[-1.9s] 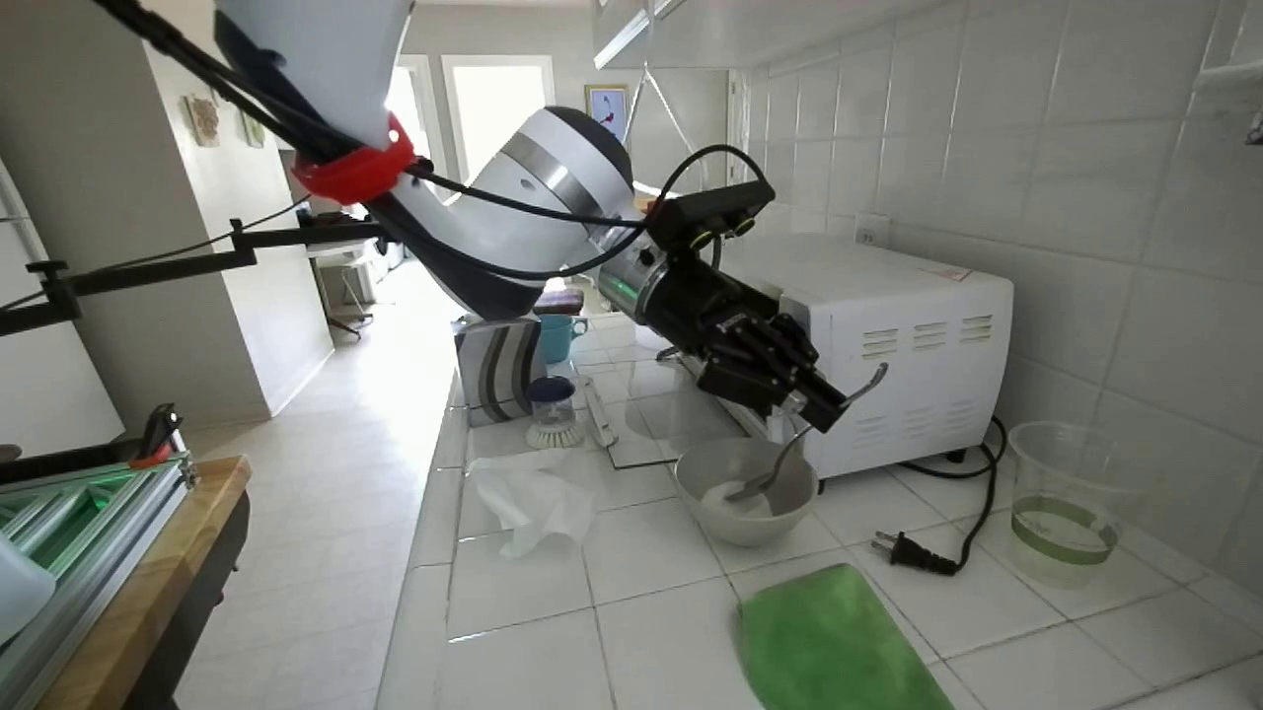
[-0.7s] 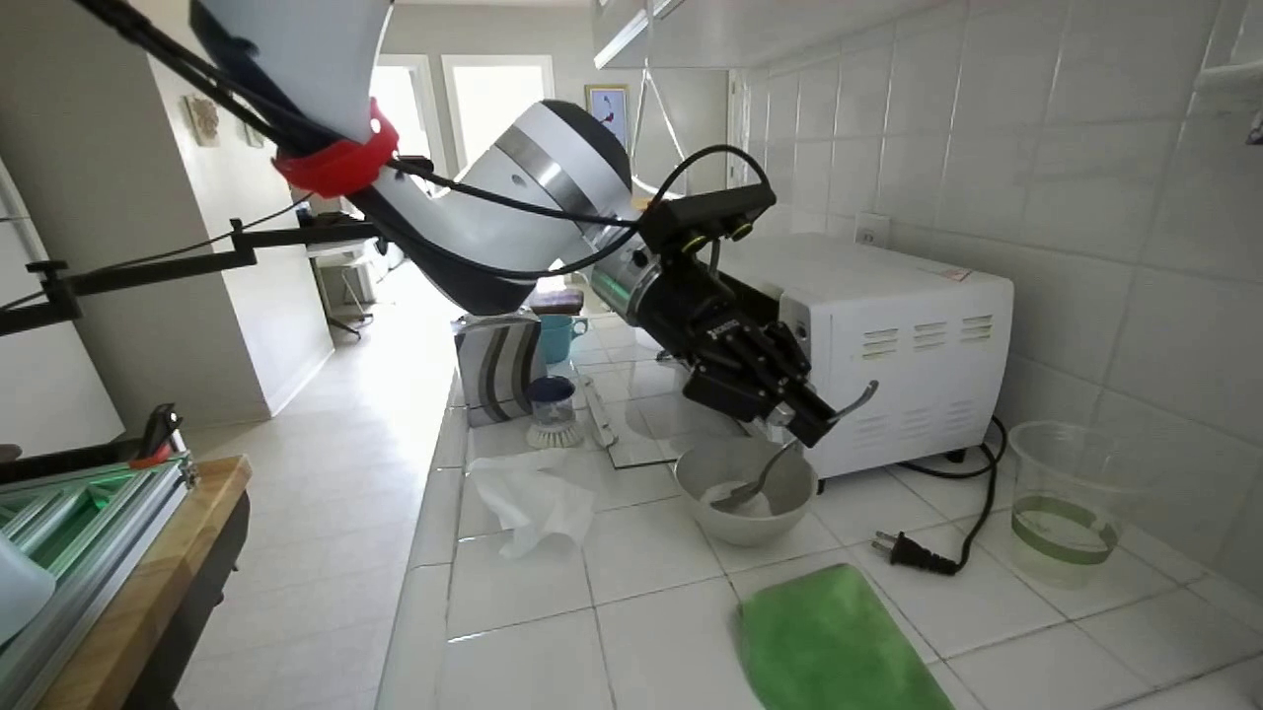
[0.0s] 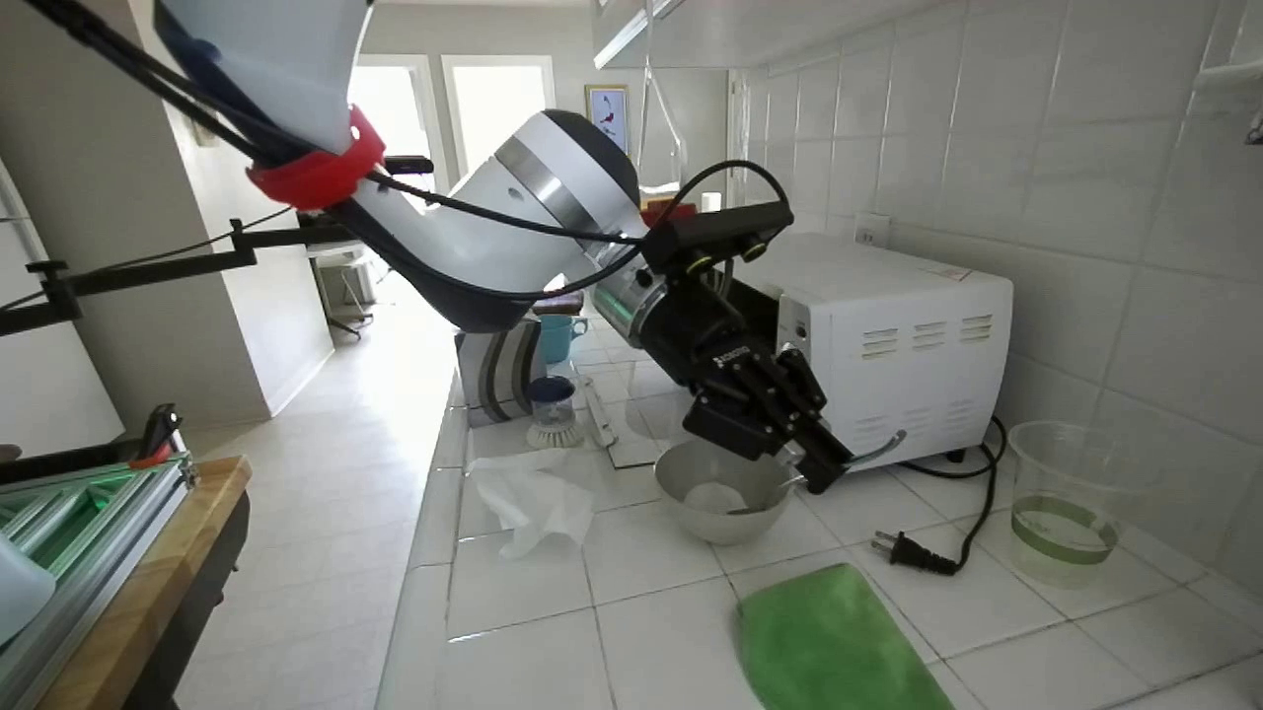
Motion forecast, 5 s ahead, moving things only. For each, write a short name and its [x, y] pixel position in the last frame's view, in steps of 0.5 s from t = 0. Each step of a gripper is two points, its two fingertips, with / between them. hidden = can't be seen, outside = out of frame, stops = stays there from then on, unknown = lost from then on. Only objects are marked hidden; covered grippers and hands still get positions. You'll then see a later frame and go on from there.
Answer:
metal spoon: [809, 475] [796, 461] [783, 446] [783, 448] [783, 450] [783, 457] [778, 485] [782, 506] stops
gripper: [847, 469]/[835, 480] [845, 435]/[834, 444] [833, 424]/[823, 434] [841, 459]/[829, 469] [853, 444]/[841, 455] [834, 434]/[823, 443] [833, 452]/[821, 462] [842, 434]/[797, 469] [842, 416]/[782, 460] [848, 427]/[777, 476] [851, 465]/[775, 526]

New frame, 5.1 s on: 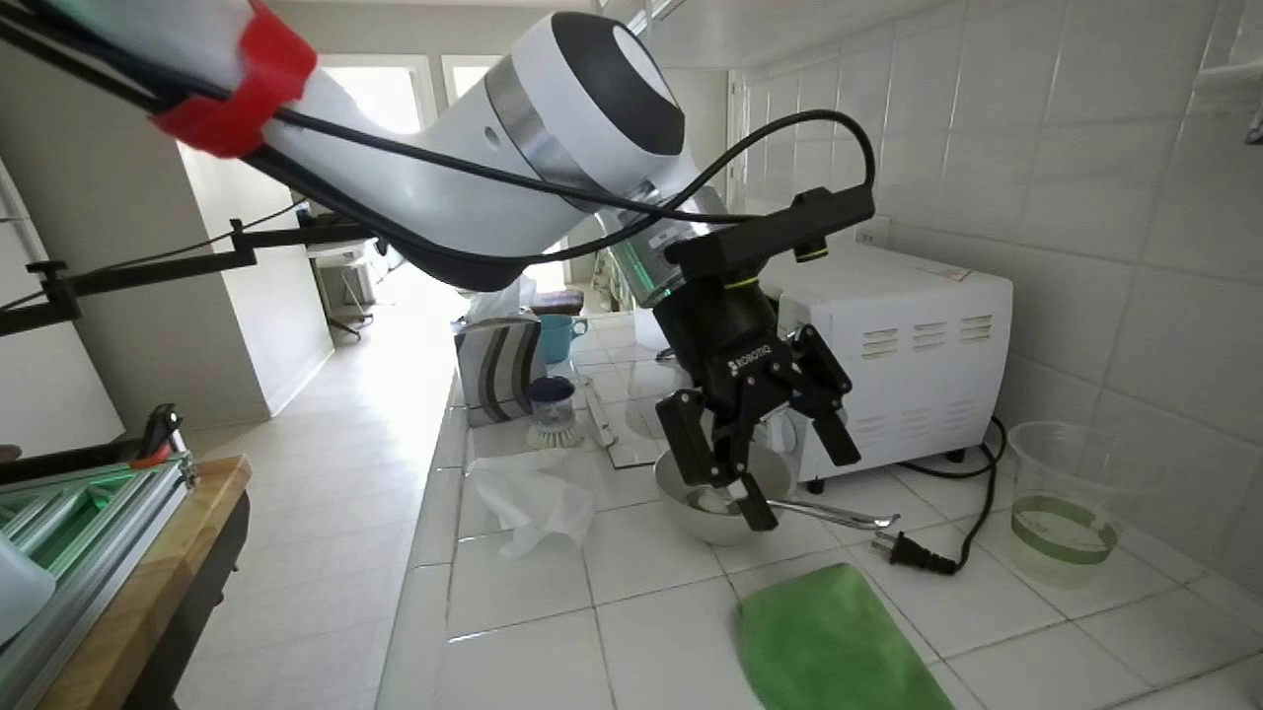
gripper: [849, 466]/[774, 527] [843, 477]/[767, 540] [853, 493]/[779, 556] [846, 527]/[814, 555] [843, 534]/[827, 547] [850, 483]/[836, 497] [860, 457]/[846, 471] [847, 440]/[832, 455] [762, 364]/[681, 395] [658, 338]/[530, 343] [660, 338]/[531, 342]

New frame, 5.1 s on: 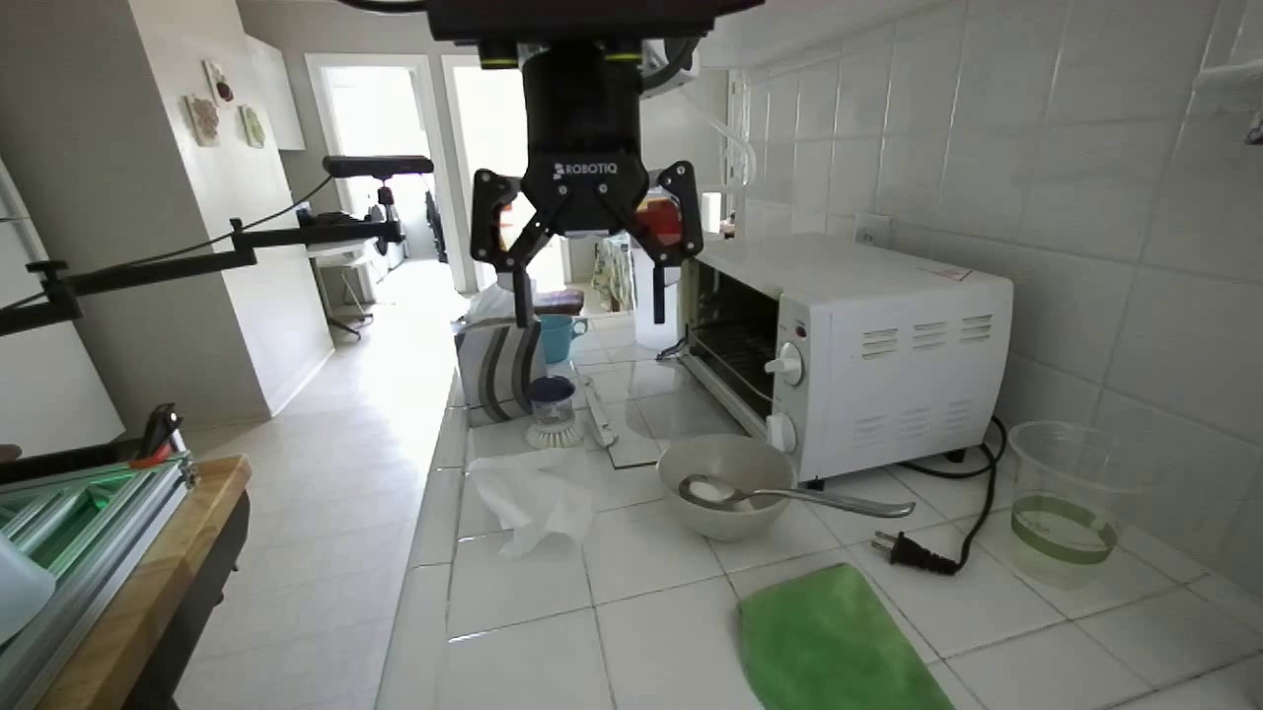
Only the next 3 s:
gripper: [659, 327]/[535, 332] [619, 312]/[519, 313] [587, 310]/[518, 295] [592, 301]/[530, 287] [559, 302]/[526, 293] [561, 303]/[547, 292] [591, 297]/[576, 283]

